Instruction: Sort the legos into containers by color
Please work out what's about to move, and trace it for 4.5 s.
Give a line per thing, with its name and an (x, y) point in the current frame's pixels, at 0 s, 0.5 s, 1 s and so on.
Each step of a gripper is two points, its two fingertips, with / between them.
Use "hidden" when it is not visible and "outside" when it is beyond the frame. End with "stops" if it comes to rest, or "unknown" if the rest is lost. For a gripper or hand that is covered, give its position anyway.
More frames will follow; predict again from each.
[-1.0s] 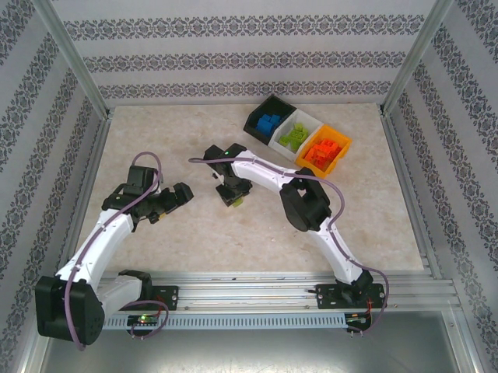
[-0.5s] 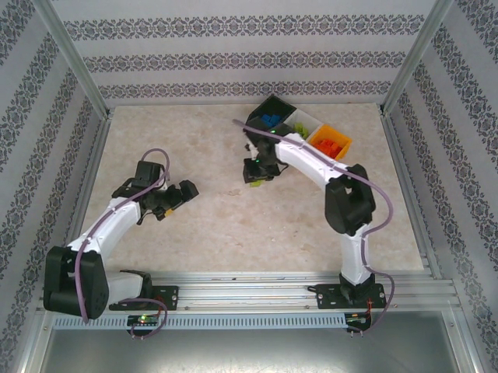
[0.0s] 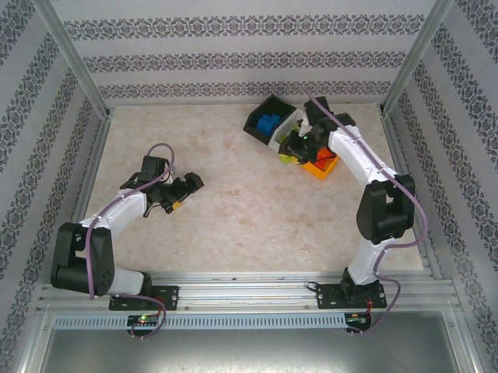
lime green lego brick: (286, 157) (299, 130) (299, 120) (292, 130) (282, 141) stops
robot's left gripper: (182, 201)/(201, 186) (182, 200)/(201, 185) (177, 197)/(196, 182) (175, 199)/(194, 183) (179, 200)/(197, 184) (171, 179)/(192, 166) (138, 187)/(165, 179) (133, 184)/(161, 177) (137, 180)/(164, 176) (142, 178)/(169, 175)
robot's right gripper: (281, 155)/(288, 159) (298, 118)/(304, 124) (295, 114)/(300, 119) (302, 114)/(311, 123) (308, 110)/(318, 122) (315, 142)/(337, 148) (326, 162)/(351, 160) (319, 174)/(343, 173) (320, 170)/(345, 169) (320, 170)/(346, 169)

